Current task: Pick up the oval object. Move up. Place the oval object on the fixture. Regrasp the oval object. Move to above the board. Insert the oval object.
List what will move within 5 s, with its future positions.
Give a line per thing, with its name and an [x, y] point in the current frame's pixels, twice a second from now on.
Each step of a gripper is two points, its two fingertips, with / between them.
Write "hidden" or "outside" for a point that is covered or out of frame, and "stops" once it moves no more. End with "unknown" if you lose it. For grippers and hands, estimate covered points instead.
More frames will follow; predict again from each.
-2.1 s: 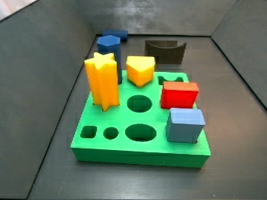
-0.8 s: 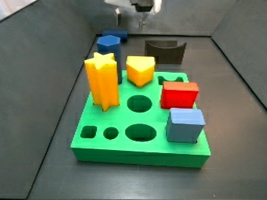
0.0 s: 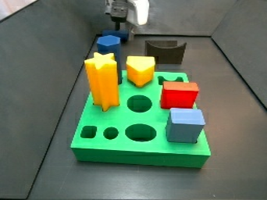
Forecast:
dark blue oval peg: [115, 35] [115, 35] [115, 35] [115, 37] [116, 38] [116, 39] [116, 39] [116, 35] [115, 22] [114, 9] [113, 0]
gripper: [131, 39]/[119, 31] [129, 40]/[121, 32] [126, 40]/[121, 31] [124, 44]/[120, 35] [124, 47]/[120, 37] [123, 44]/[121, 40] [123, 46]/[121, 41] [122, 40]/[121, 36] [123, 29]/[121, 25] [122, 13]/[121, 10] outside

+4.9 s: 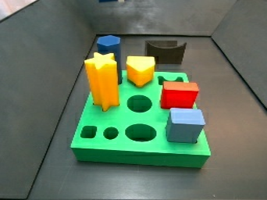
dark blue oval peg: [112, 0] [117, 0] [131, 1] [146, 1] [159, 1] [166, 1] [167, 5] [165, 25] [166, 43] stops
gripper: outside outside [148, 2]/[138, 1] [162, 2]/[149, 2] [168, 2]/[155, 3] [174, 2]/[161, 3] [172, 12]/[160, 12] [170, 35]/[159, 35] [170, 50]/[159, 50] [176, 50]/[153, 50] [180, 35]/[156, 35]

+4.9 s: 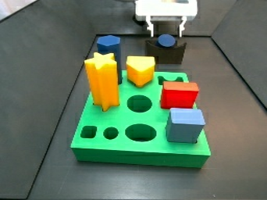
gripper: [179, 38]/[155, 38] [183, 20]/[157, 20] [190, 3]/[160, 1] [191, 2]/outside [190, 2]/outside outside outside outside outside [180, 18]/[153, 17] [177, 36]/[152, 36]

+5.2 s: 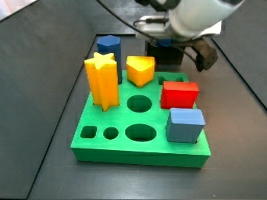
dark blue oval peg: [166, 43] [166, 43] [171, 26] [177, 7] hidden hidden hidden [148, 0] [132, 0] [134, 6] [142, 28]
gripper: [176, 41]/[152, 42] [171, 45]/[157, 45] [178, 29]/[167, 28] [186, 5]/[174, 3] outside outside outside outside outside outside [163, 18]/[134, 18]

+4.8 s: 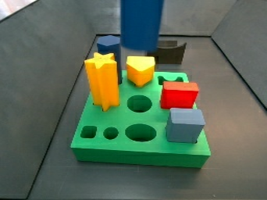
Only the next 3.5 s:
dark blue oval peg: [141, 15] [143, 48] [137, 85] [138, 104] [140, 108] [141, 110] [140, 112] [142, 110]
gripper: outside [158, 46]/[130, 47] [151, 80]/[126, 82] [150, 98]/[127, 101] [152, 104]/[129, 107] [153, 106]/[130, 110] [152, 108]/[129, 112] [153, 105]/[131, 109]

